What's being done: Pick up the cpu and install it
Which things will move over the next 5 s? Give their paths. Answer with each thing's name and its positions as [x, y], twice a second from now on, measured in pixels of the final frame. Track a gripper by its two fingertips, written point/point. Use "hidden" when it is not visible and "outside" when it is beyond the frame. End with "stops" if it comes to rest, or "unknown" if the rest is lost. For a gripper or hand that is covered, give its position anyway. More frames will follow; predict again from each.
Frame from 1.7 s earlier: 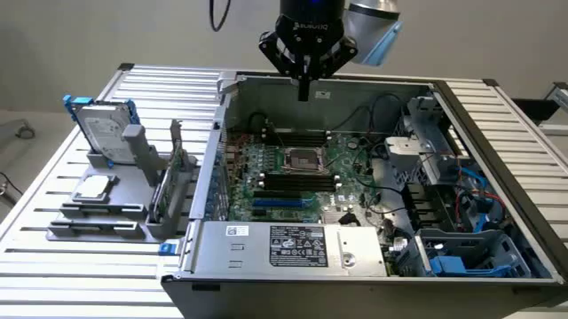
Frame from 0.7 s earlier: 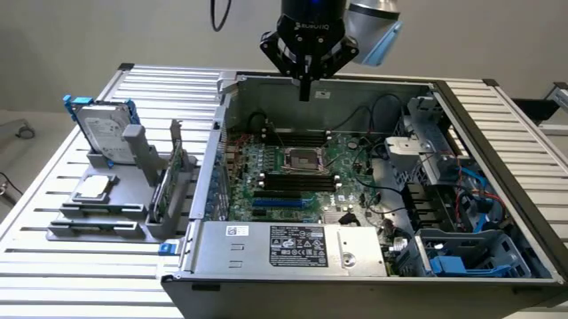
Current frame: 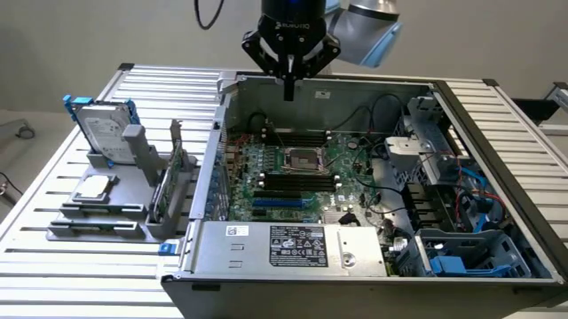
gripper: [289, 97]/[288, 97] [273, 97]/[273, 97] [259, 99]/[258, 99] [243, 101]/[243, 101] [229, 103]/[228, 103] [214, 105]/[213, 105] [199, 106]/[198, 106] [183, 107]/[183, 107] [168, 108]/[168, 108] [153, 109]/[153, 109] [138, 109]/[138, 109]

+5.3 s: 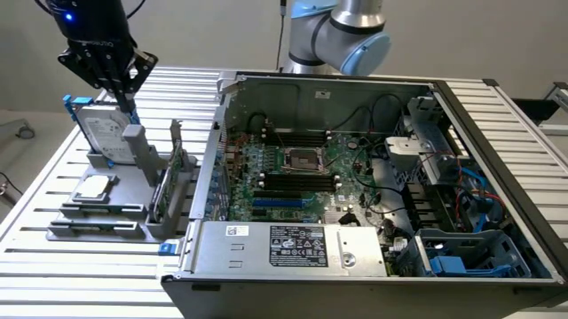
gripper: [129, 109]/[129, 109] [115, 110]/[114, 110] [101, 110]/[100, 110] [86, 111]/[86, 111] [73, 112]/[72, 112] [69, 112]/[68, 112] [69, 112]/[68, 112] [69, 112]/[68, 112] [73, 113]/[64, 112] [78, 113]/[58, 111] [81, 116]/[53, 113]

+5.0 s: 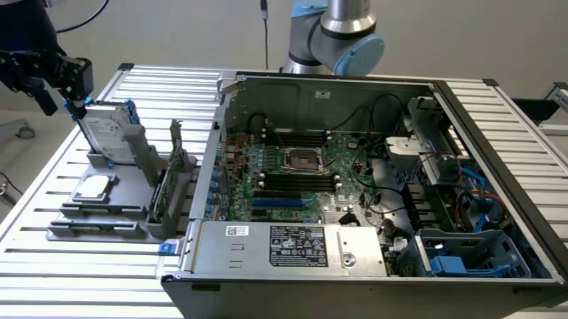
gripper: [81, 116]/[53, 113] [79, 120]/[52, 117] [82, 124]/[50, 120] [84, 128]/[52, 125] [85, 133]/[54, 130] [87, 139]/[56, 135] [87, 145]/[57, 142] [89, 150]/[59, 147] [90, 156]/[60, 153] [93, 161]/[64, 158] [99, 167]/[69, 163]

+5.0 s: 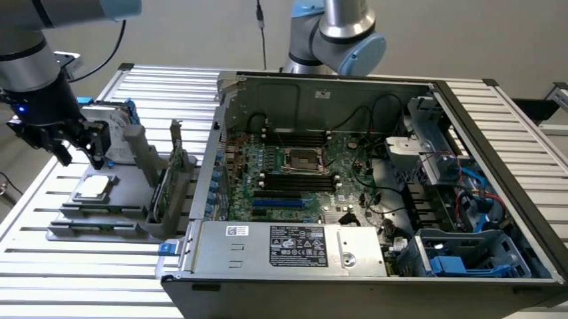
gripper: [99, 167]/[69, 163] [100, 172]/[71, 169] [102, 175]/[73, 172] [104, 178]/[75, 175] [106, 181]/[77, 179] [106, 184]/[78, 182] [107, 187]/[80, 185] stops

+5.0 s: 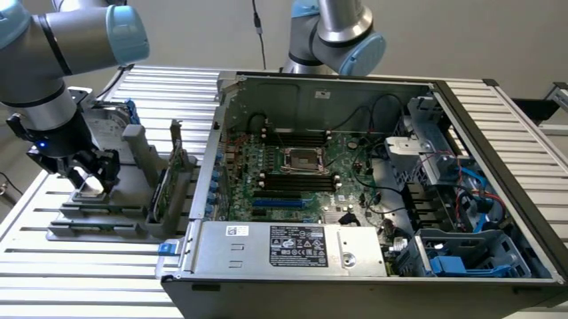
silver square CPU: [93, 187] [93, 187] [93, 187] [93, 187] [93, 186] [93, 186] [92, 185] [87, 177] [83, 170] [78, 162] [73, 153]
gripper: [108, 189]/[81, 186] [108, 188]/[81, 186] [108, 188]/[81, 186] [108, 188]/[81, 186] [106, 189]/[83, 187] [106, 189]/[83, 187] [106, 187]/[82, 186] [102, 183]/[78, 181] [98, 175]/[72, 173] [93, 167]/[67, 165] [89, 158]/[62, 156]

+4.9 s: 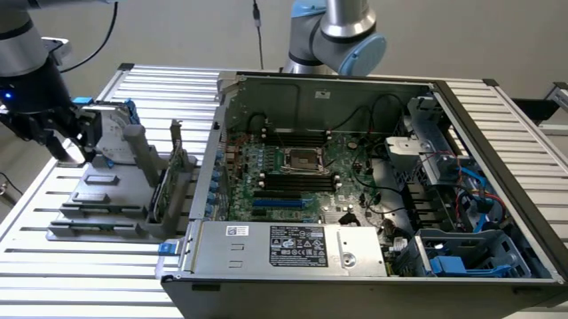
silver square CPU: [74, 155] [70, 145] [68, 136] [69, 126] [73, 115] [84, 105] [97, 102] [111, 101] [126, 101] [141, 101] [157, 100]
gripper: [90, 160]/[63, 158] [87, 151]/[59, 148] [85, 141]/[56, 139] [87, 130]/[57, 128] [91, 119]/[60, 117] [100, 109]/[68, 106] [112, 104]/[80, 101] [128, 104]/[95, 101] [143, 104]/[110, 100] [158, 104]/[127, 100] [173, 103]/[141, 99]

